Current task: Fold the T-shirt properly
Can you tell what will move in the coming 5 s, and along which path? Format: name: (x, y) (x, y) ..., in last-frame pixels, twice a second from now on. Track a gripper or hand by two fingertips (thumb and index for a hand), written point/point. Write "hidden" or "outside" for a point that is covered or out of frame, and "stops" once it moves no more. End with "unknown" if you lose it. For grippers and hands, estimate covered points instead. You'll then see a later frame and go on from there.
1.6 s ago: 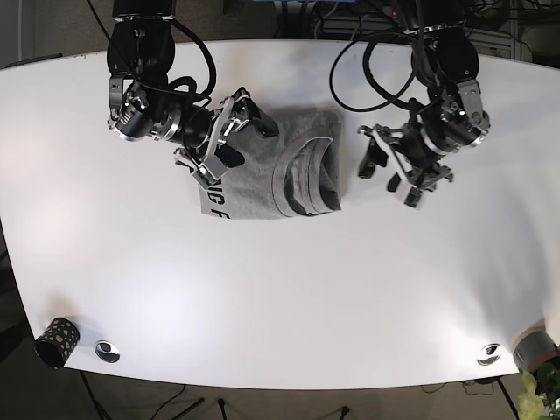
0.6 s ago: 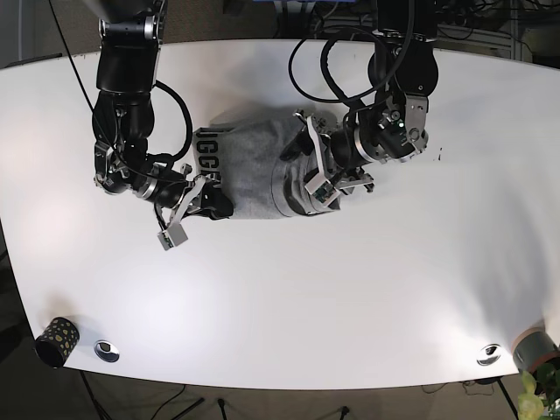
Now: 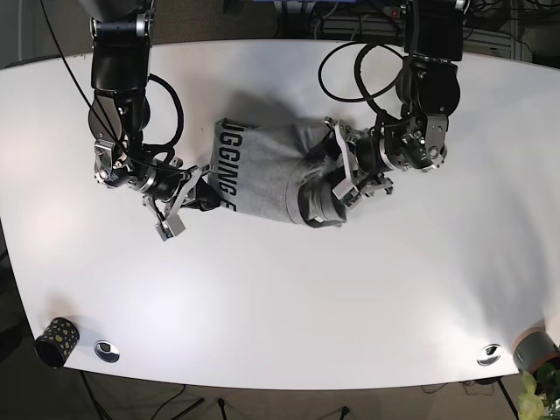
grey T-shirt with black lettering: (279, 172) (287, 176) (295, 179) (313, 176) (340, 169) (346, 168) (346, 168) (399, 174) (461, 176) (506, 162) (551, 147)
orange T-shirt: hidden hidden hidden hidden (8, 406) (17, 381) (13, 379) (7, 364) (4, 349) (8, 355) (11, 360)
robot's left gripper: (334, 183)/(316, 166) (362, 230)/(341, 210) (348, 194)/(325, 177) (356, 200)/(332, 190) (393, 254)/(368, 243) (369, 227)/(338, 213) (360, 196)/(320, 179) (387, 187)/(349, 174) (489, 179)/(455, 172) outside/(546, 159) outside
robot's right gripper: (213, 204)/(212, 205) (216, 208)/(214, 209) (223, 208)/(221, 209) (239, 168)/(237, 169) (302, 119)/(300, 121) (308, 123)/(307, 125) (263, 154)/(262, 155) (254, 158)/(252, 159) (237, 162)/(236, 163) (236, 163)/(234, 164) (235, 169)/(233, 170)

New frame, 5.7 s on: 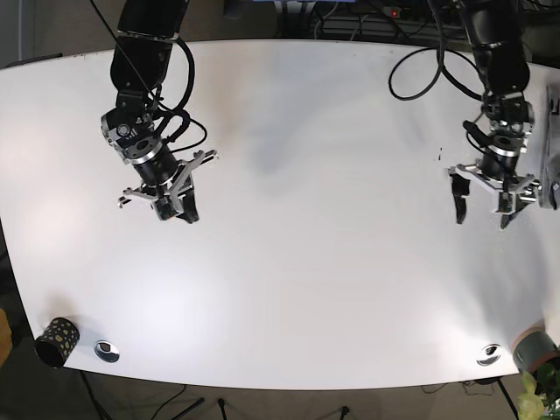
orange T-shirt: (4, 337) (16, 365) (28, 392) (37, 396) (43, 385) (42, 377) (30, 345) (17, 314) (11, 287) (29, 279) (48, 271)
robot's left gripper: (505, 225)/(466, 218) (448, 172)/(405, 166) (437, 91)/(392, 87) (422, 23)/(383, 20) outside outside outside (400, 6)/(372, 7) (406, 12)/(378, 10) stops
robot's right gripper: (193, 217)/(191, 218) (161, 196)/(159, 197) (156, 130)/(153, 131) (165, 41)/(163, 41) outside outside (212, 4)/(210, 5) (212, 24)/(211, 24) (210, 32)/(208, 32) (219, 31)/(217, 31) (218, 29)/(216, 29)

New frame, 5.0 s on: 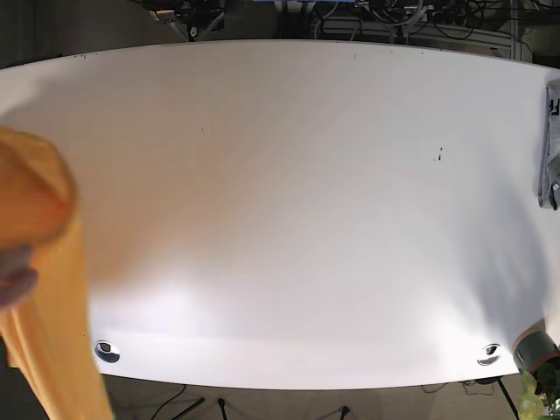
orange T-shirt: (48, 271) (241, 311) (276, 249) (268, 232) (261, 218) (253, 213) (252, 214) (250, 217) stops
hand on the left: (35, 276)/(32, 250) outside (119, 168)/(130, 156) (107, 152)/(116, 144) (101, 145)/(112, 133) (110, 165)/(135, 123) (109, 160)/(135, 120) (91, 213)/(116, 199) (80, 231)/(96, 221) outside outside
hand on the right: outside outside outside outside (165, 344)/(174, 352) (192, 348)/(203, 356) (172, 378)/(181, 383) (140, 366)/(164, 368) (137, 384)/(150, 394) outside outside
robot's left gripper: (403, 14)/(375, 12) (403, 14)/(375, 12) (403, 14)/(375, 12) (406, 4)/(377, 1) outside (417, 3)/outside (425, 29)/(385, 20) (426, 54)/(385, 46) (433, 62)/(391, 60) (434, 67)/(389, 64) (434, 71)/(390, 69)
robot's right gripper: (218, 29)/(216, 29) (218, 29)/(216, 29) (218, 30)/(216, 30) (216, 6)/(215, 6) outside outside outside (158, 28)/(156, 29) (154, 66)/(136, 69) (111, 91)/(94, 92) (86, 89)/(72, 85)

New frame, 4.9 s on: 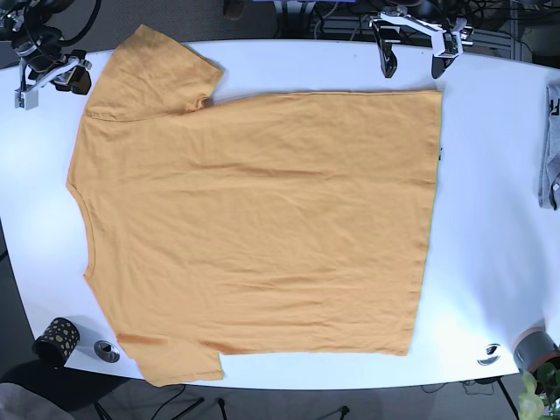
grey T-shirt with black lettering: (551, 147) (551, 147) (551, 147) (551, 147) (551, 147) (534, 211) (517, 271) hidden hidden hidden hidden
orange T-shirt: (248, 218) (248, 218) (248, 218) (248, 218) (248, 218) (248, 218) (248, 218) (248, 218) (253, 215) (268, 203) (279, 179)
hand on the right: outside outside outside (489, 279)/(504, 278) (552, 171)/(558, 176) (523, 251)/(538, 236) (501, 306)/(520, 294) outside outside outside outside
robot's left gripper: (435, 71)/(390, 69) (434, 71)/(390, 69) (435, 76)/(390, 74) (460, 75)/(421, 82) (468, 91)/(434, 102) (454, 89)/(422, 101) (436, 105)/(404, 116) (426, 108)/(414, 113) (436, 105)/(435, 105) (450, 96)/(450, 96) (468, 76)/(468, 76)
robot's right gripper: (83, 91)/(69, 87) (108, 82)/(96, 77) (126, 80)/(114, 77) (126, 63)/(126, 62) (126, 63)/(125, 63) (126, 67)/(125, 66) (126, 68)/(126, 68) (128, 68)/(127, 68) (135, 70)/(134, 70) (132, 55)/(131, 55) (136, 36)/(135, 36)

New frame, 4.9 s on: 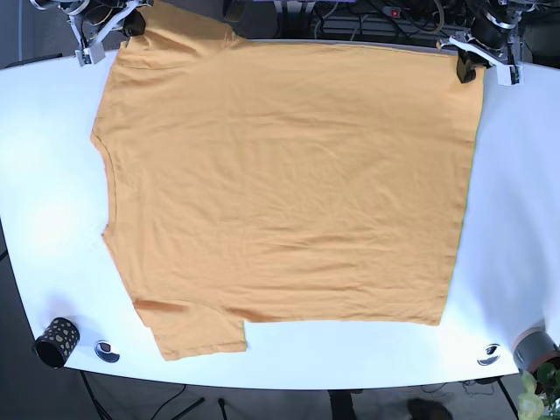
orange T-shirt: (279, 179) (275, 190) (275, 211) (277, 224) (278, 230) (279, 232) (279, 234) (279, 235) (279, 235) (279, 235) (286, 217)
robot's left gripper: (467, 75)/(467, 75) (453, 128)/(453, 128) (462, 184)/(462, 184) (464, 205)/(463, 205) (470, 227)/(470, 227) (490, 234)/(458, 242) (498, 209)/(463, 212) (494, 194)/(457, 188) (498, 198)/(462, 193) (482, 196)/(451, 189) (470, 190)/(469, 190)
robot's right gripper: (137, 32)/(136, 32) (137, 70)/(136, 70) (129, 132)/(128, 132) (138, 179)/(137, 179) (137, 194)/(136, 194) (138, 206)/(116, 205) (118, 167)/(82, 169) (122, 146)/(87, 148) (127, 139)/(99, 139) (132, 142)/(113, 142) (126, 140)/(124, 140)

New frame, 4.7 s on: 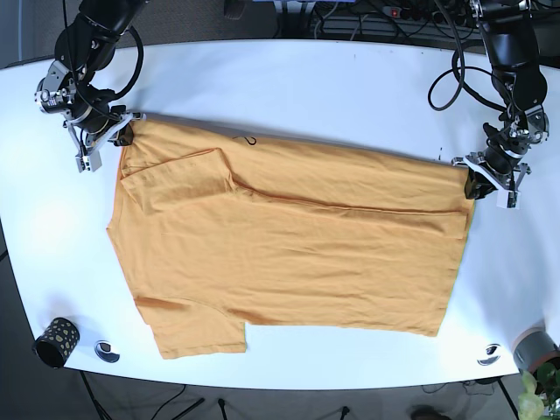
orange T-shirt: (279, 235) (291, 205) (302, 174) (308, 161) stops
robot's left gripper: (476, 196)/(467, 195) (468, 176)/(466, 176) (502, 116)/(500, 115) (526, 107)/(507, 101) (525, 147)/(492, 138) (528, 162)/(496, 155) (528, 153)/(496, 147) (523, 150)/(490, 145) (522, 151)/(490, 147) (517, 164)/(484, 159) (543, 202)/(501, 205)
robot's right gripper: (125, 141)/(123, 141) (125, 132)/(123, 132) (123, 90)/(121, 90) (142, 82)/(113, 87) (143, 125)/(112, 131) (153, 206)/(121, 216) (176, 249)/(147, 256) (190, 247)/(164, 251) (168, 254)/(142, 257) (194, 248)/(168, 249) (190, 246)/(187, 246)

